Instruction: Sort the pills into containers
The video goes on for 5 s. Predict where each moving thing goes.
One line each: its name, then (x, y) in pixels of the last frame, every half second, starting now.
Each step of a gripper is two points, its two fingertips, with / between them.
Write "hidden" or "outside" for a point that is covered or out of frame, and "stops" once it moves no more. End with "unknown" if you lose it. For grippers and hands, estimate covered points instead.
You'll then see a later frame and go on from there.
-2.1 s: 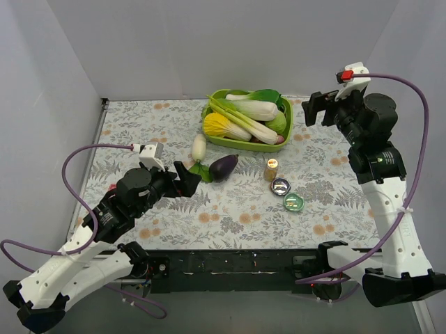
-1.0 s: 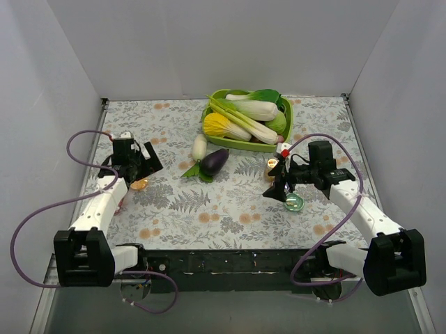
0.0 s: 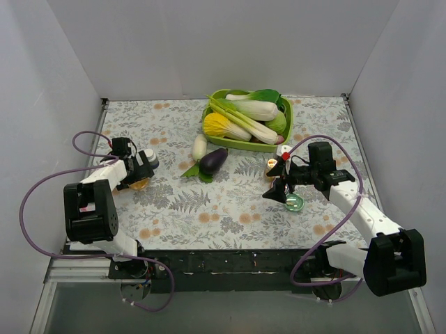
round orange pill case: (139, 183) (139, 183) (179, 192) (208, 202) (229, 211) (231, 210) (231, 209) (232, 209) (238, 209) stops
robot's left gripper: (128, 187)/(149, 177) (132, 187)/(148, 179) (157, 189)/(173, 181) (212, 210)/(231, 208) (218, 211)/(241, 209) (210, 204)/(230, 200) (203, 208)/(208, 207) (219, 211)/(222, 211) (229, 222)/(233, 222) (196, 216)/(213, 211) (188, 217)/(205, 211)
robot's right gripper: (262, 194)/(267, 174) (262, 195)/(267, 175) (263, 196)/(267, 176) (263, 198)/(266, 177) (264, 200)/(266, 179) (263, 204)/(265, 188) (248, 211)/(251, 207) (249, 212)/(250, 211) (253, 206)/(260, 196) (236, 206)/(250, 195) (230, 209)/(248, 199)

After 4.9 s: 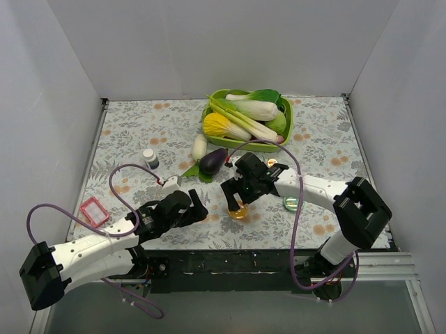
round orange pill case: (238, 209) (238, 211) (242, 207) (242, 207) (242, 207) (241, 209) (240, 209) (240, 210) (234, 191) (228, 171) (229, 180)
robot's left gripper: (189, 216)/(206, 211) (188, 217)/(204, 211) (187, 218)/(205, 212) (194, 221)/(212, 215) (198, 220)/(215, 214) (199, 219)/(216, 213) (198, 221)/(215, 215) (197, 222)/(214, 215) (204, 217)/(219, 211) (207, 190)/(214, 198) (216, 181)/(215, 187)
robot's right gripper: (230, 208)/(248, 198) (225, 213)/(243, 201) (231, 199)/(249, 186) (231, 205)/(241, 186) (238, 217)/(250, 200) (232, 215)/(245, 197) (234, 215)/(245, 196) (238, 220)/(245, 201) (233, 214)/(236, 197) (227, 181)/(221, 160) (233, 194)/(222, 173)

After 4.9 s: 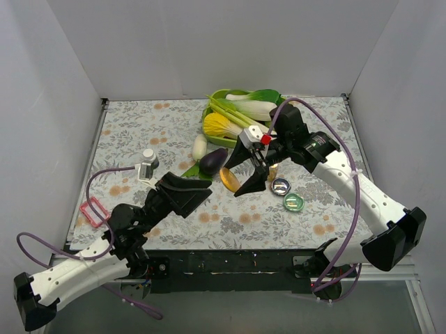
robot's left gripper: (211, 181)/(211, 189) (221, 181)/(221, 182) (225, 180)/(224, 179) (220, 179)/(220, 178) (219, 183)/(219, 181) (225, 184)/(226, 182) (222, 181)/(222, 179) (220, 180)/(222, 176) (217, 180)/(218, 177) (219, 178)/(221, 175) (220, 178)/(223, 174)

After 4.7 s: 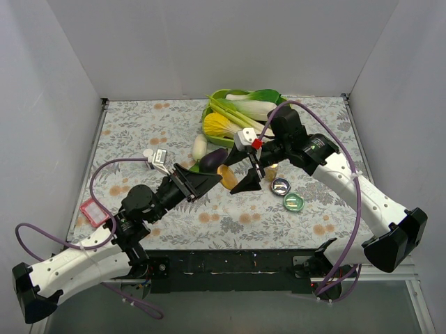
round orange pill case: (227, 177) (229, 177) (232, 177) (234, 178) (234, 184) (231, 189) (229, 189) stops
robot's left gripper: (219, 178)/(221, 175) (221, 178)/(225, 174) (223, 178)/(228, 174) (220, 180)/(226, 176) (223, 185)/(231, 181) (217, 191)/(230, 185) (204, 199)/(219, 192) (213, 190)/(228, 185) (210, 187)/(227, 183) (210, 187)/(227, 183) (205, 188)/(222, 184)
robot's right gripper: (229, 191)/(221, 168) (230, 190)/(224, 168) (231, 190)/(226, 168) (233, 191)/(229, 169) (234, 196)/(231, 174) (229, 200)/(224, 178) stops

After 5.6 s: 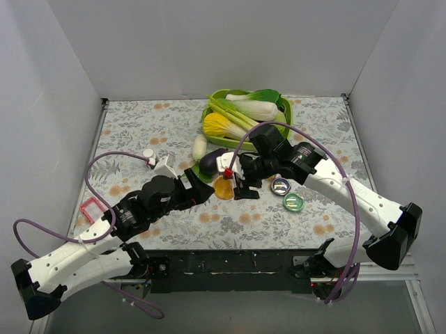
round orange pill case: (224, 188) (223, 192) (229, 201) (242, 213) (245, 215) (245, 212) (245, 210) stops
robot's left gripper: (195, 195)/(214, 189) (194, 197)/(212, 191) (197, 201)/(212, 199) (196, 203)/(213, 202) (195, 203)/(212, 203) (195, 204)/(212, 203) (200, 205)/(217, 204) (204, 209)/(220, 208) (228, 216)/(237, 215) (243, 211)/(248, 210) (240, 208)/(245, 206)
robot's right gripper: (233, 197)/(229, 175) (231, 198)/(226, 176) (239, 210)/(233, 190) (256, 220)/(245, 203) (257, 218)/(246, 203) (256, 216)/(246, 200) (257, 215)/(246, 198) (257, 213)/(248, 196) stops

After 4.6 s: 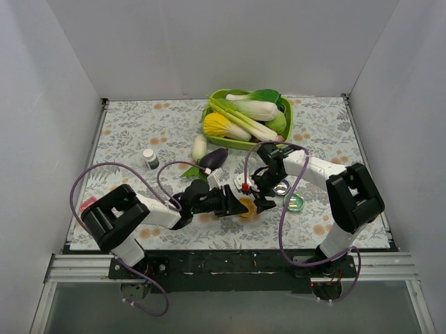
robot's left gripper: (243, 211)/(248, 210) (240, 208)/(245, 206) (238, 206)/(243, 204) (238, 207)/(242, 204) (238, 206)/(243, 203) (236, 206)/(242, 203) (237, 206)/(242, 203) (238, 201)/(244, 197) (201, 182)/(218, 177) (173, 188)/(193, 182) (171, 189)/(191, 183)
robot's right gripper: (256, 212)/(247, 195) (255, 211)/(246, 194) (255, 210)/(247, 192) (259, 206)/(253, 186) (252, 188)/(251, 172) (242, 200)/(242, 200) (249, 202)/(249, 202) (247, 200)/(246, 197) (252, 195)/(258, 176) (250, 202)/(258, 191) (247, 188)/(247, 186)

